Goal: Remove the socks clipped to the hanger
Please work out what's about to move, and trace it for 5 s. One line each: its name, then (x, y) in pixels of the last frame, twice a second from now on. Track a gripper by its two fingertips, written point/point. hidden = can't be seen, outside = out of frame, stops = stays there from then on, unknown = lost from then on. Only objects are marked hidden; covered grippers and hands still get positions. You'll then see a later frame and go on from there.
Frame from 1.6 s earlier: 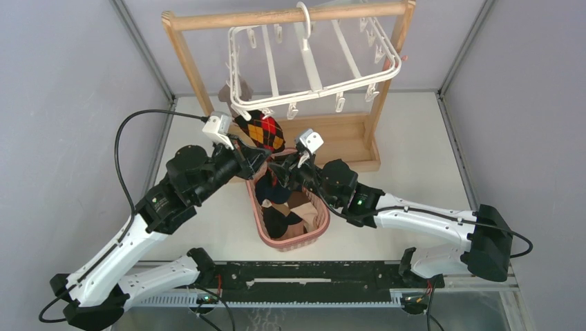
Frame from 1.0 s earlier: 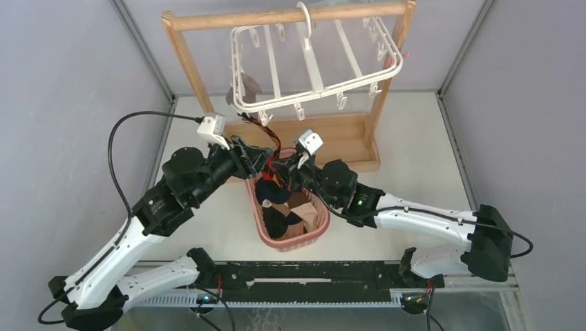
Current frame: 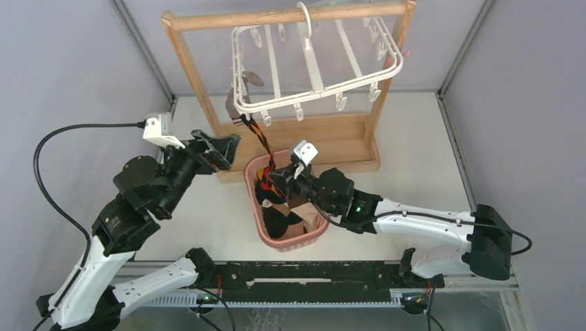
robot's left gripper: (211, 137)/(238, 135) (219, 123)/(244, 119) (223, 116)/(246, 113) (228, 114)/(250, 111) (231, 110)/(248, 108) (236, 108)/(242, 107) (233, 108)/(244, 107) (228, 109)/(250, 106) (233, 110)/(255, 107) (221, 118)/(244, 114) (230, 117)/(251, 113)

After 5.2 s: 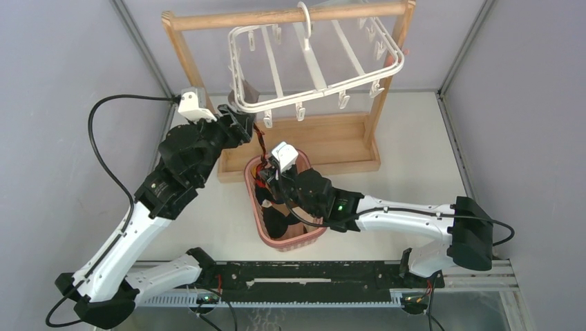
black, red and yellow argyle sock: (261, 160) (257, 159) (257, 158) (257, 155) (258, 155) (259, 154) (259, 154) (266, 177) (281, 191) (289, 195) (291, 198)
robot's left gripper: (231, 116)/(252, 113) (231, 111)/(250, 106) (232, 109)/(248, 105) (240, 106)/(244, 105) (240, 106)/(242, 106) (228, 102)/(240, 99) (235, 99)/(245, 96) (240, 95)/(242, 95) (240, 99)/(242, 99) (239, 105)/(240, 105) (238, 110)/(240, 109)
robot's right gripper: (261, 171)/(261, 171) (260, 171)/(260, 171) (260, 172)/(260, 172) (260, 173)/(260, 173) (267, 176)/(267, 176) (266, 175)/(266, 175) (265, 176)/(265, 176) (266, 179)/(266, 179) (281, 184)/(281, 184) (287, 190)/(287, 190) (284, 194)/(292, 188)

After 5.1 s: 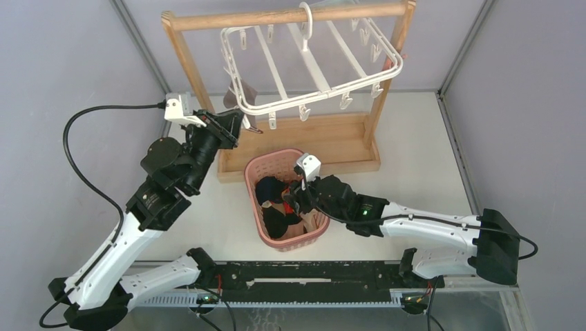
black, red and yellow argyle sock: (291, 198) (298, 203) (297, 215) stops
grey sock with striped cuff: (241, 101) (239, 104) (241, 106) (241, 103) (242, 101) (241, 102) (237, 103) (237, 102) (239, 101) (248, 113) (256, 118)
pink sock: (392, 61) (396, 56) (397, 53) (395, 57) (394, 58) (393, 59) (392, 61) (392, 61) (394, 60) (397, 47) (400, 38)
robot's left gripper: (238, 110)/(241, 110) (239, 117)/(246, 117) (231, 124)/(245, 124) (193, 142)/(218, 142) (198, 162)/(224, 161) (209, 170)/(235, 169) (218, 168)/(247, 167) (200, 159)/(234, 157) (190, 161)/(225, 159) (185, 162)/(219, 158) (184, 162)/(218, 158)
robot's right gripper: (284, 195)/(293, 187) (294, 191)/(306, 181) (316, 176)/(335, 164) (321, 176)/(339, 165) (303, 153)/(318, 143) (298, 124)/(317, 116) (295, 113)/(314, 105) (291, 106)/(305, 101) (301, 102)/(306, 101) (323, 93)/(328, 92) (340, 88)/(344, 87)

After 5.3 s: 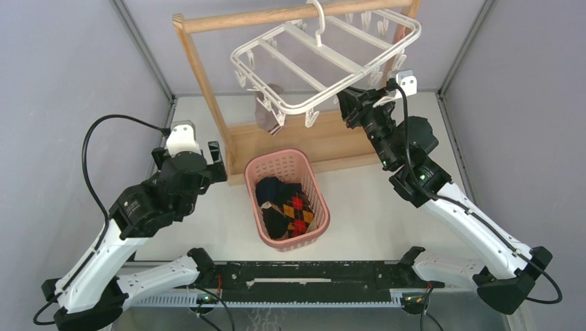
grey sock with striped cuff: (269, 110) (252, 104) (255, 86) (243, 101) (230, 94) (242, 120) (243, 128) (268, 143) (282, 143) (296, 145) (300, 148)
white clip hanger: (324, 57) (319, 55) (308, 55) (291, 57) (291, 58) (297, 59) (293, 59) (286, 58) (293, 57) (297, 56) (298, 56)
pink sock: (402, 36) (401, 58) (390, 80) (376, 76) (374, 62) (374, 34) (360, 17) (323, 18) (319, 9) (314, 5) (312, 7)
robot's right gripper: (340, 87)/(344, 86) (302, 100)/(305, 98) (268, 99)/(272, 97) (249, 106)/(252, 103) (280, 104)/(283, 101) (308, 95)/(311, 93) (329, 83)/(332, 82) (351, 68)/(353, 67) (356, 61)/(359, 61) (362, 54)/(364, 54) (366, 56)/(375, 57)

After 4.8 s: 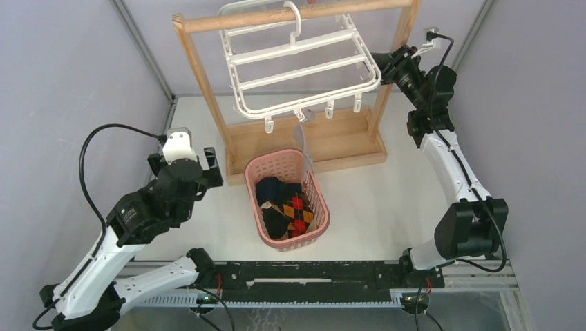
grey sock with striped cuff: (304, 147) (296, 148) (283, 145) (276, 144) (274, 144) (267, 143) (265, 141) (264, 140) (266, 141) (274, 146) (277, 151)
pink sock: (311, 6) (313, 7) hidden hidden hidden (348, 14) (349, 16) stops
robot's left gripper: (180, 166)/(215, 162) (179, 167)/(213, 162) (183, 163)/(217, 159) (192, 166)/(226, 163) (187, 171)/(220, 168) (185, 174)/(217, 171) (182, 176)/(215, 173) (182, 177)/(214, 174) (191, 175)/(223, 173) (214, 170)/(243, 173) (241, 163)/(267, 171)
robot's right gripper: (363, 53)/(369, 54) (374, 62)/(385, 64) (393, 103)/(408, 110) (344, 166)/(358, 164) (284, 194)/(301, 183) (247, 172)/(270, 161) (250, 158)/(272, 153) (269, 147)/(271, 147) (276, 151)/(276, 151) (284, 153)/(284, 153) (288, 152)/(288, 152)

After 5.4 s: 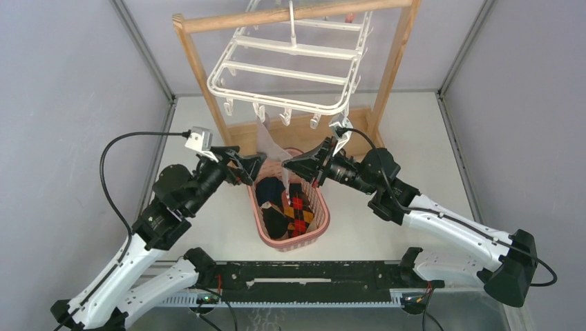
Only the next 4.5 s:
grey sock with striped cuff: (276, 155) (277, 155) (277, 154) (277, 153) (278, 153) (287, 150) (303, 142) (313, 140) (311, 145) (301, 156)
pink sock: (349, 17) (344, 16) (342, 15) (338, 14) hidden hidden hidden (307, 5) stops
robot's left gripper: (240, 147)/(265, 154) (250, 145)/(271, 153) (268, 151)/(274, 154) (268, 149)/(271, 151) (251, 145)/(268, 153) (242, 138)/(263, 146) (243, 137)/(263, 144) (243, 138)/(263, 146) (254, 142)/(274, 153) (268, 145)/(286, 158)
robot's right gripper: (283, 161)/(283, 161) (284, 162)/(284, 162) (280, 157)/(280, 157) (282, 158)/(282, 158) (284, 158)/(284, 158) (291, 154)/(291, 154) (313, 135)/(313, 135) (317, 131)/(317, 131) (312, 142)/(312, 142) (303, 160)/(303, 160)

